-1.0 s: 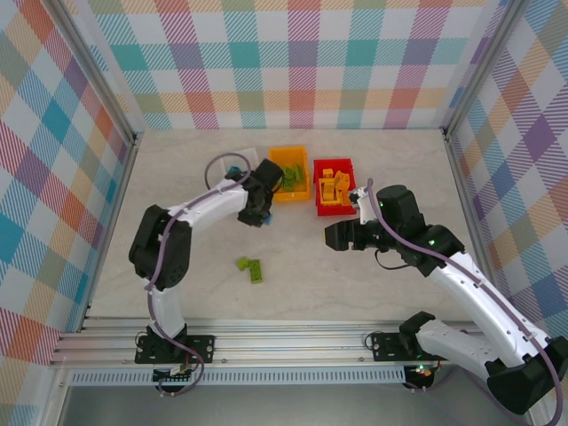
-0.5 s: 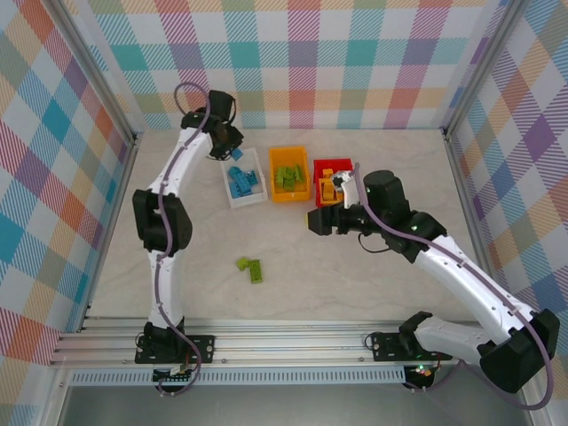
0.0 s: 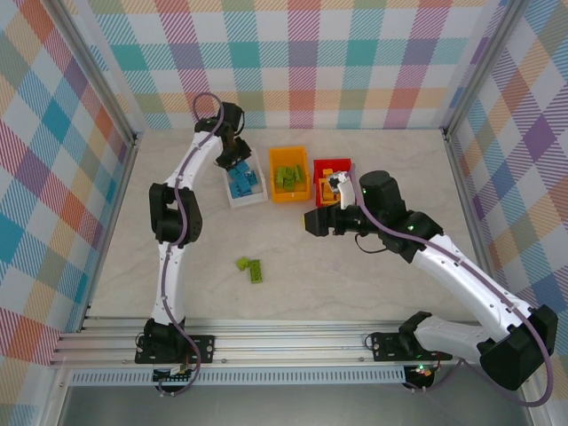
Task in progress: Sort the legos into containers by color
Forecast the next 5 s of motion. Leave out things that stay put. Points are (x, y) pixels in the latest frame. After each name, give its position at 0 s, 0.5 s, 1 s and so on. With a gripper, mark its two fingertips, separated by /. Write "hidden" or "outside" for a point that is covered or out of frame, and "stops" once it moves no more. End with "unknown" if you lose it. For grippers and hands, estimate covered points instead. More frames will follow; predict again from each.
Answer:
long green lego brick: (256, 271) (256, 271) hidden hidden hidden hidden (294, 187) stops
robot's left gripper: (235, 165)/(244, 159) (228, 156)/(242, 145) (192, 207)/(212, 196) (166, 249)/(187, 237) (182, 242)/(202, 230) (215, 224)/(233, 210) (215, 227)/(234, 213) (218, 260)/(239, 246) (230, 275)/(252, 262) (235, 267)/(244, 263) (272, 195)/(281, 191)
robot's right gripper: (301, 219)/(317, 213) (287, 235)/(304, 227) (248, 286)/(271, 275) (247, 279)/(263, 273) (268, 250)/(277, 247) (290, 178)/(299, 178) (281, 179)/(298, 178) (273, 183)/(293, 179) (284, 280)/(302, 268) (281, 277)/(299, 266) (320, 207)/(343, 208)

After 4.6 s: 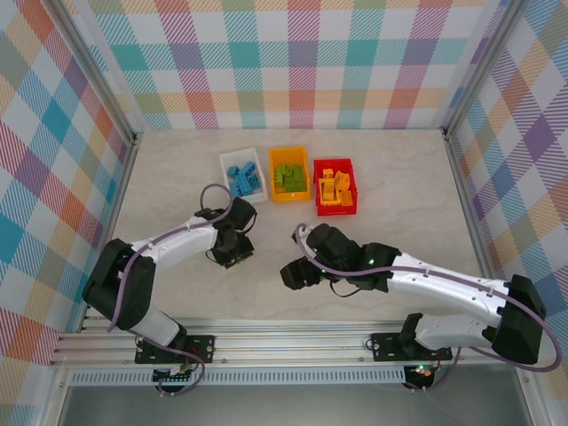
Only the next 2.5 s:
small green lego brick: (240, 261) hidden hidden hidden hidden (296, 181)
robot's left gripper: (236, 261)/(245, 257) (281, 186)/(290, 183) (290, 182)/(303, 179) (267, 180)/(296, 172) (153, 208)/(186, 191) (166, 228)/(196, 220)
robot's right gripper: (284, 274)/(302, 263) (323, 200)/(346, 202) (324, 200)/(346, 204) (337, 197)/(366, 205) (396, 200)/(427, 215) (382, 211)/(412, 217)

